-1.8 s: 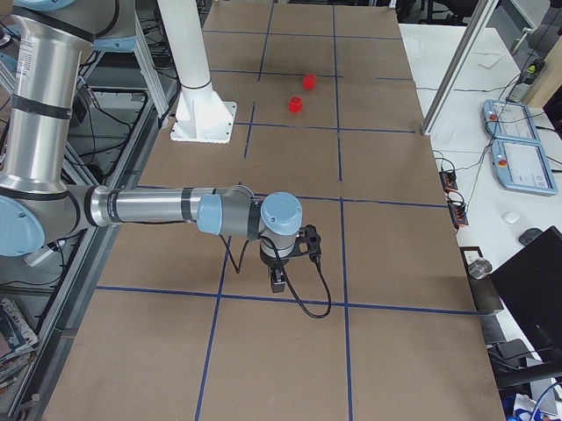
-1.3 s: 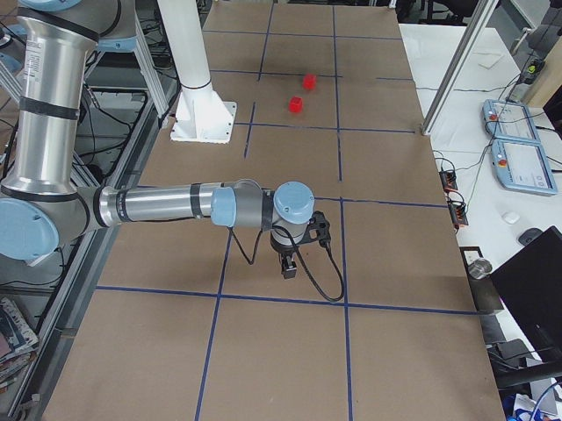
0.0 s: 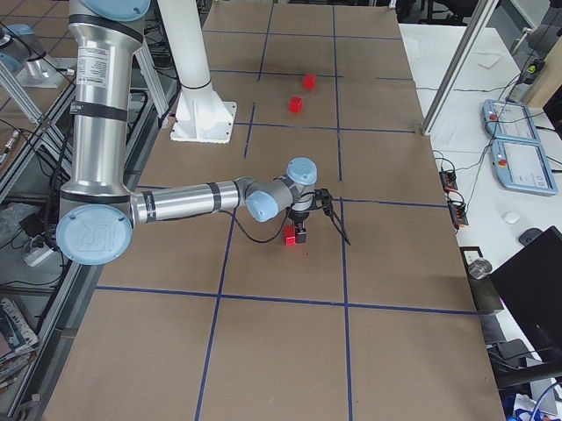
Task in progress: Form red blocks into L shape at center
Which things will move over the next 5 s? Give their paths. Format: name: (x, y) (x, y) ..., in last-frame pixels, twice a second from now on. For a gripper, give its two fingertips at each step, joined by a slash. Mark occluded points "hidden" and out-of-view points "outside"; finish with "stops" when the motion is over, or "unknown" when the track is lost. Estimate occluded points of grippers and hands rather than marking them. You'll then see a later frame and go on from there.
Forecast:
red block: (290, 235) (290, 235) (291, 235) (294, 223) (302, 188) (311, 154) (309, 133) (303, 120) (299, 121) stops
robot's right gripper: (293, 219)/(298, 241) (289, 221)/(294, 242) (286, 226)/(291, 244) (289, 225)/(293, 237) (303, 197)/(307, 208) (310, 148)/(311, 158) (308, 124)/(308, 132) (301, 117)/(301, 124) (297, 118)/(296, 126) stops

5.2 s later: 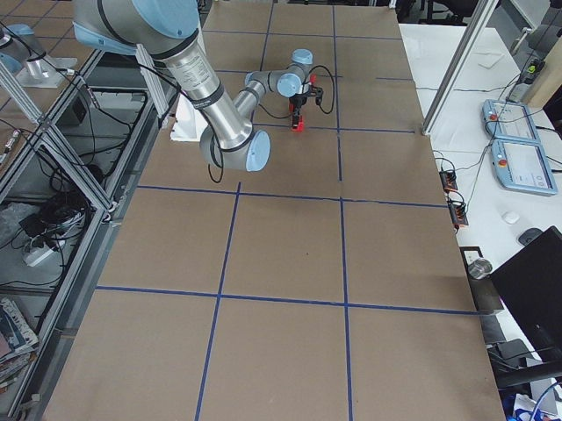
robot's left gripper: outside/(303, 7) outside/(304, 7) outside/(305, 5) outside/(314, 4) (324, 2)/(319, 9) (327, 24)/(322, 31) (319, 52)/(314, 58) (309, 75)/(304, 84) (303, 90)/(299, 100) (301, 95)/(297, 105) (299, 99)/(296, 110)
robot's right gripper: (295, 120)/(294, 129) (304, 109)/(302, 122) (326, 119)/(326, 134) (336, 155)/(340, 173) (319, 203)/(329, 224) (281, 242)/(290, 267) (264, 259)/(268, 288) stops

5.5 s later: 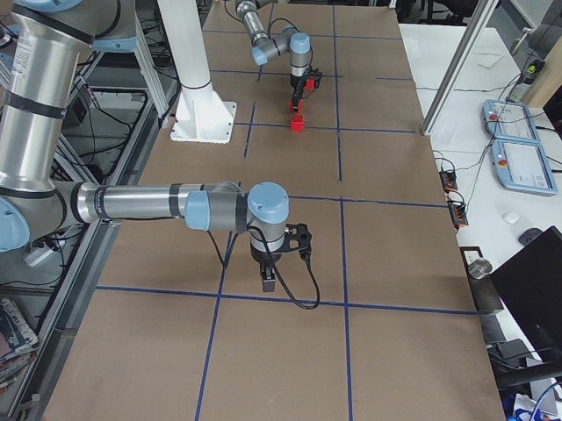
red block: (295, 104) (302, 103) (310, 102) (318, 111) (316, 116) (313, 120) (311, 123) (309, 123) stops
robot's left gripper: (299, 102)/(295, 113) (298, 105)/(296, 112) (309, 102)/(308, 109) (319, 111)/(319, 118) (318, 119)/(317, 127) (313, 122)/(313, 130) (313, 122)/(312, 130) (310, 122)/(310, 130) stops

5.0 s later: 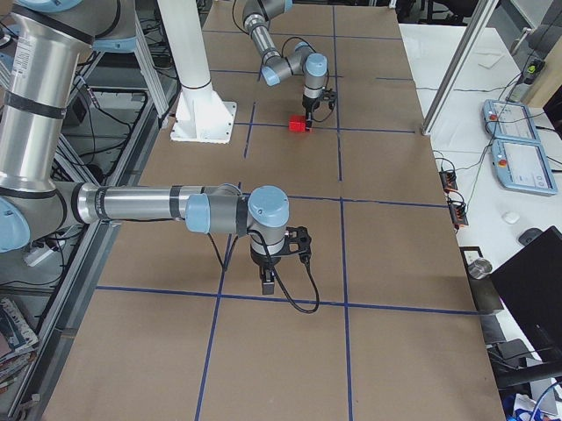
robot's left gripper: (306, 124)/(306, 132) (306, 125)/(306, 132) (306, 124)/(306, 132) (308, 119)/(307, 132) (318, 101)/(318, 113) (317, 72)/(316, 82) (311, 66)/(309, 76) (310, 72)/(307, 83) (312, 76)/(309, 86) stops

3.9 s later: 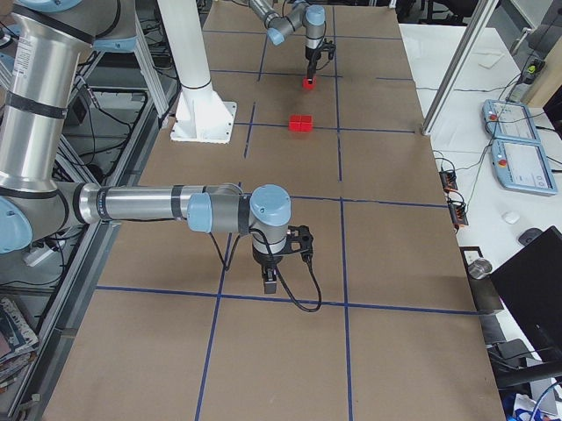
red block: (308, 82) (308, 82) (308, 82) (308, 82) (310, 80) (313, 78) (314, 80) (311, 91) (309, 102) (308, 110) (307, 114)
robot's left gripper: (311, 75)/(308, 85) (312, 76)/(309, 86) (313, 75)/(311, 85) (312, 77)/(310, 88) (312, 81)/(310, 88) (314, 81)/(313, 87) (315, 77)/(319, 82) (306, 84)/(316, 87) (301, 99)/(312, 99) (301, 110)/(312, 110) (300, 114)/(311, 114)

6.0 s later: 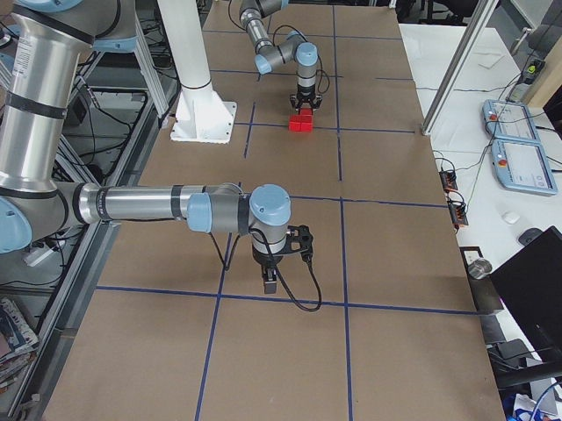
robot's left gripper: (299, 115)/(310, 115) (299, 115)/(310, 115) (299, 115)/(310, 115) (299, 115)/(310, 115) (298, 115)/(311, 115) (294, 109)/(313, 110) (288, 83)/(305, 88) (291, 58)/(302, 67) (303, 35)/(306, 46) (313, 10)/(311, 19) outside/(309, 1)

